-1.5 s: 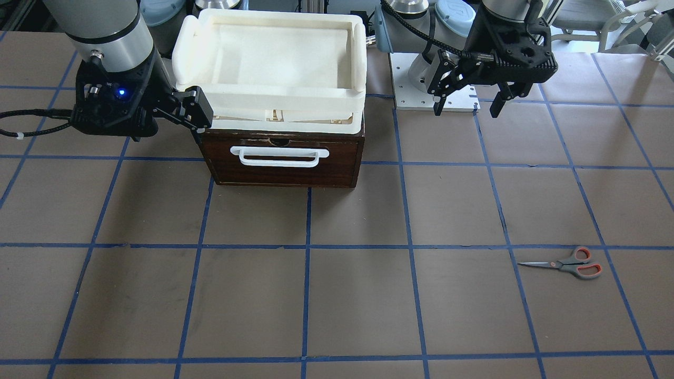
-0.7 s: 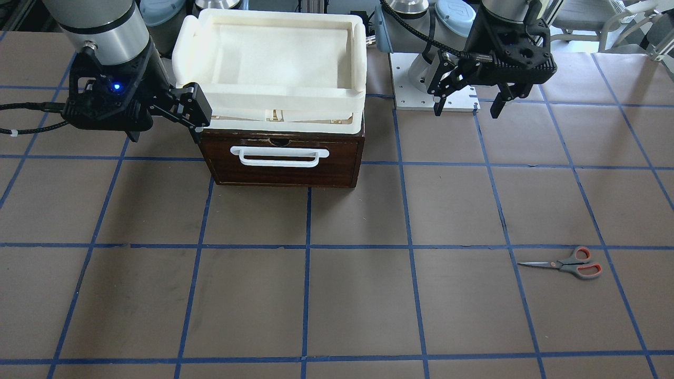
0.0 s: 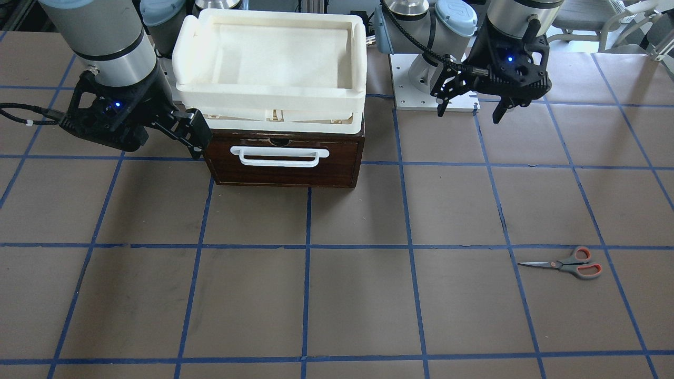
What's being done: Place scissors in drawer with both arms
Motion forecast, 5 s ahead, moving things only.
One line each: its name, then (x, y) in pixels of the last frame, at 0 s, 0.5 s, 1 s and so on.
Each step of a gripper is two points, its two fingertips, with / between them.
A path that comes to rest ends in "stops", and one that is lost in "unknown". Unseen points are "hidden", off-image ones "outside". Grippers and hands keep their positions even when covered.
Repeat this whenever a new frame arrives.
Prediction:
robot's left gripper: (492, 121)/(441, 114) (535, 164)/(486, 148) (579, 220)/(540, 189) (585, 272)/(566, 234) (576, 295)/(570, 259) (582, 297)/(575, 260) (579, 295)/(570, 259) (575, 293)/(566, 257) (571, 291)/(564, 256) (564, 285)/(559, 251) (565, 279)/(559, 245)
robot's right gripper: (198, 153)/(149, 138) (193, 166)/(158, 135) (223, 187)/(205, 147) (257, 196)/(250, 155) (270, 199)/(269, 158) (276, 196)/(278, 155) (277, 191)/(279, 151) stops

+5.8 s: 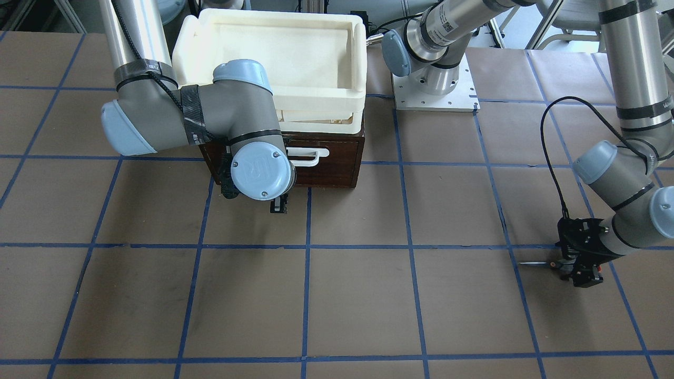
orange-handled scissors: (567, 263) (567, 262) (567, 262) (570, 261) (573, 259) (560, 247) (547, 234) (524, 220) (491, 205) (458, 190) (441, 182)
wooden drawer with white handle: (282, 156) (281, 157) (281, 159) (280, 161) (279, 164) (278, 168) (277, 172) (276, 176) (275, 179) (274, 183) (273, 186)
robot's left gripper: (562, 278)/(557, 247) (562, 276)/(557, 250) (559, 270)/(557, 257) (563, 270)/(561, 258) (567, 268)/(565, 256) (573, 257)/(571, 244) (556, 241)/(554, 228) (504, 227)/(504, 214) (465, 212)/(466, 199) (445, 198)/(445, 184) (430, 187)/(429, 173)
robot's right gripper: (282, 191)/(283, 153) (283, 197)/(284, 158) (285, 207)/(282, 168) (285, 217)/(280, 178) (285, 229)/(280, 189) (284, 237)/(278, 197) (284, 245)/(278, 205) (283, 254)/(276, 213) (283, 264)/(276, 222) (282, 272)/(274, 231) (280, 281)/(272, 239)

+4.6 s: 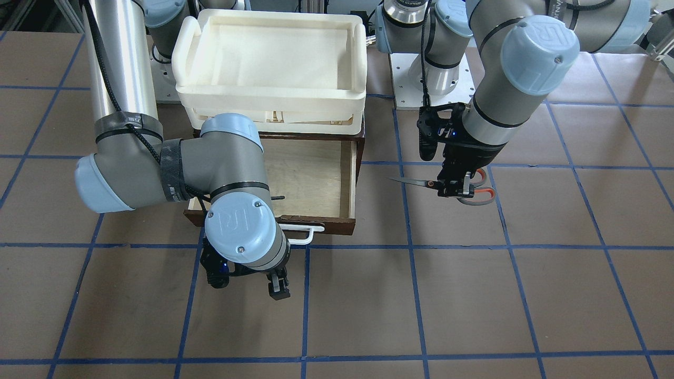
orange-handled scissors: (450, 186) (438, 180) (426, 174) (415, 170) (405, 168) (390, 164) (361, 166) (326, 171) (305, 176) (296, 178) (292, 179)
robot's left gripper: (442, 194)/(441, 181) (428, 185)/(426, 172) (418, 181)/(416, 168) (410, 179)/(408, 166) (401, 177)/(399, 164) (380, 173)/(378, 160) (346, 174)/(345, 161) (315, 181)/(315, 168) (297, 184)/(297, 171) (290, 187)/(290, 175) (284, 187)/(285, 175)
robot's right gripper: (281, 275)/(274, 234) (279, 282)/(272, 240) (277, 284)/(269, 242) (271, 267)/(264, 223) (245, 242)/(225, 199) (189, 209)/(150, 176) (173, 178)/(120, 159) (182, 165)/(126, 152) (182, 162)/(124, 154) stops

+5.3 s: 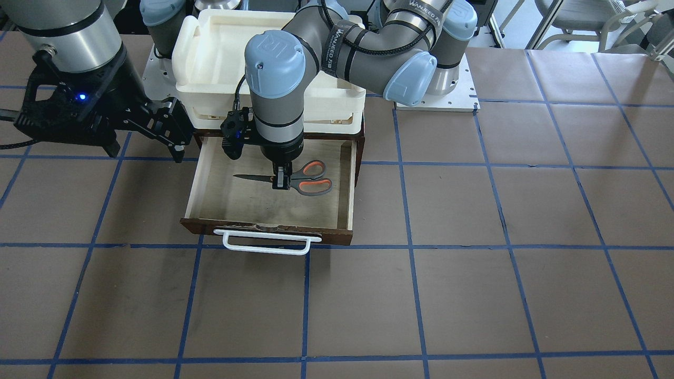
robot's left gripper: (285, 187)/(286, 174) (288, 186)/(289, 174) (289, 186)/(290, 174) (289, 187)/(290, 174) (287, 195)/(290, 162) (302, 196)/(302, 158) (361, 192)/(348, 151) (432, 182)/(392, 152) (449, 154)/(398, 144) (471, 120)/(419, 118) (471, 117)/(420, 119)
robot's right gripper: (181, 157)/(122, 151) (181, 157)/(122, 152) (181, 158)/(122, 152) (181, 158)/(122, 153) (181, 158)/(122, 153) (182, 156)/(123, 150) (189, 148)/(130, 143) (193, 139)/(136, 134) (194, 129)/(137, 124) stops

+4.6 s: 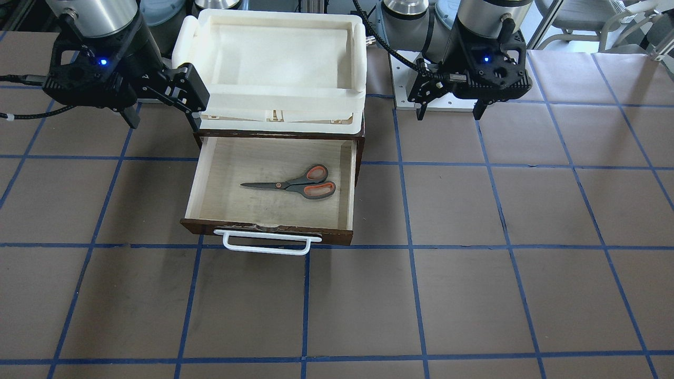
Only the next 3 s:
robot's left gripper: (472, 118)/(421, 118) (471, 117)/(420, 120) (469, 121)/(419, 123) (467, 131)/(416, 128) stops

